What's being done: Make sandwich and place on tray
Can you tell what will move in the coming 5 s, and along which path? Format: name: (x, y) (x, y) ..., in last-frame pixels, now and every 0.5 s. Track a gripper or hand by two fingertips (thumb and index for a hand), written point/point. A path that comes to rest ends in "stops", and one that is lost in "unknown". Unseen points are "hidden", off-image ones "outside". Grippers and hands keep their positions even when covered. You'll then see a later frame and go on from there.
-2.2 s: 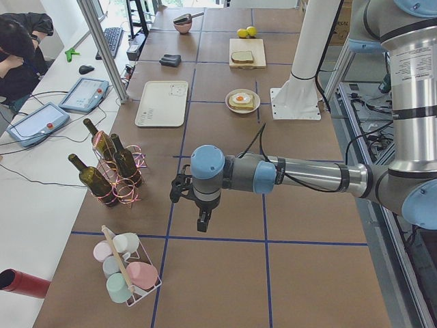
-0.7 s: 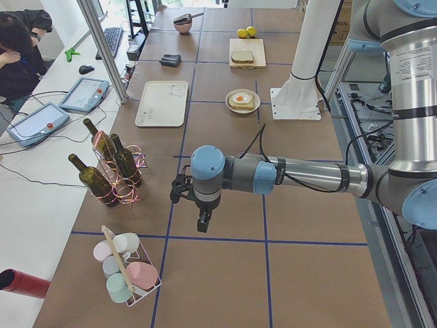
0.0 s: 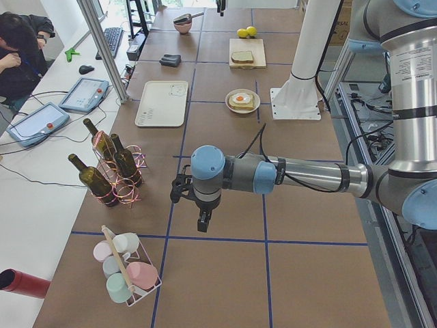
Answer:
human hand on the left: (18, 55)/(21, 60) (20, 49)/(25, 52) (22, 43)/(28, 44) (24, 39)/(31, 38) outside outside outside outside outside outside outside
human hand on the right: (38, 45)/(41, 49) (35, 43)/(37, 47) (32, 41)/(32, 45) (30, 40)/(29, 44) outside outside outside outside outside outside outside
robot's right gripper: (224, 18)/(221, 14) (224, 28)/(222, 24) (228, 43)/(226, 40) (234, 50)/(233, 48) (238, 52)/(237, 50) stops

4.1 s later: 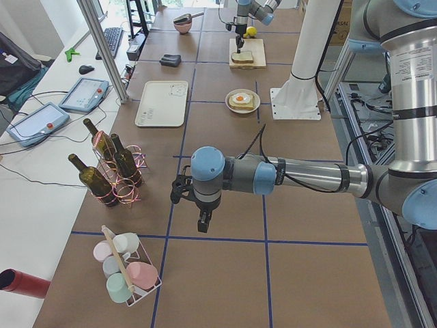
plain bread slice: (242, 57) (241, 58) (239, 59) (237, 63) (234, 73) (240, 87) (243, 94) stops
robot's right gripper: (240, 54)/(240, 54) (239, 53)/(239, 53) (240, 52)/(239, 52) (234, 57)/(234, 57) (234, 70)/(233, 70) (241, 84)/(241, 84) (240, 87)/(240, 87) (239, 88)/(239, 88) (239, 89)/(238, 87) (236, 86)/(234, 81) (223, 74)/(220, 67)

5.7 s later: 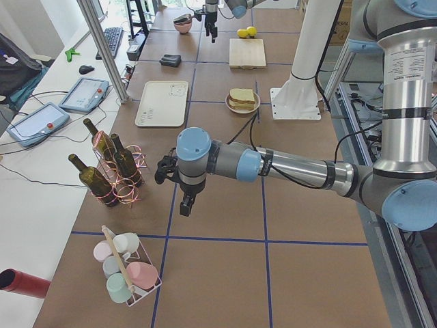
human hand on the left: outside outside outside outside outside outside outside outside (24, 51)/(28, 56) (34, 75)/(39, 78) (36, 79)/(41, 82)
human hand on the right: outside outside outside outside outside outside outside outside (20, 60)/(26, 64) (41, 63)/(45, 67) (44, 65)/(47, 68)
robot's left gripper: (187, 211)/(196, 189) (172, 194)/(184, 173) (180, 167)/(193, 150) (202, 140)/(208, 122) (225, 123)/(226, 107) (238, 119)/(238, 107) (241, 117)/(241, 108) (244, 115)/(244, 108) (244, 115)/(244, 110) stops
robot's right gripper: (215, 42)/(210, 36) (226, 20)/(220, 14) (233, 12)/(228, 6) stops

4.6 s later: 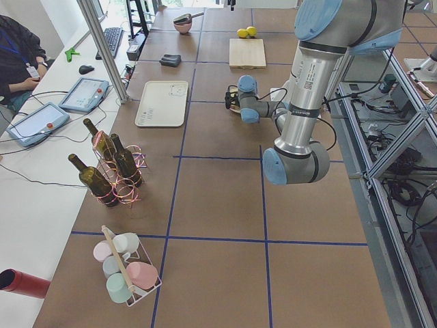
plain bread slice: (242, 94) (240, 90) (237, 86) (222, 82) (192, 80) (170, 80) (164, 87) (161, 92) stops
white plate with egg toast: (243, 100) (242, 96) (239, 93) (224, 88) (194, 86) (172, 86) (166, 93) (163, 98) stops
robot's left gripper: (244, 115)/(244, 112) (244, 112)/(244, 112) (239, 107)/(239, 106) (221, 103)/(221, 102) (194, 101)/(194, 100) (175, 100)/(175, 100) (167, 107)/(167, 106) (164, 111)/(164, 110) (162, 112)/(164, 101) (163, 101)/(166, 87) (177, 102)/(182, 87)

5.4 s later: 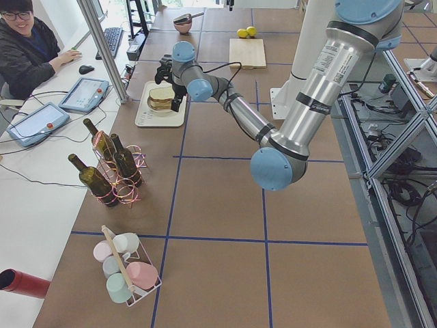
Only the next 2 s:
robot's left gripper: (177, 112)/(184, 97) (176, 156)/(188, 141) (194, 218)/(203, 197) (202, 244)/(207, 219) (203, 244)/(209, 220)

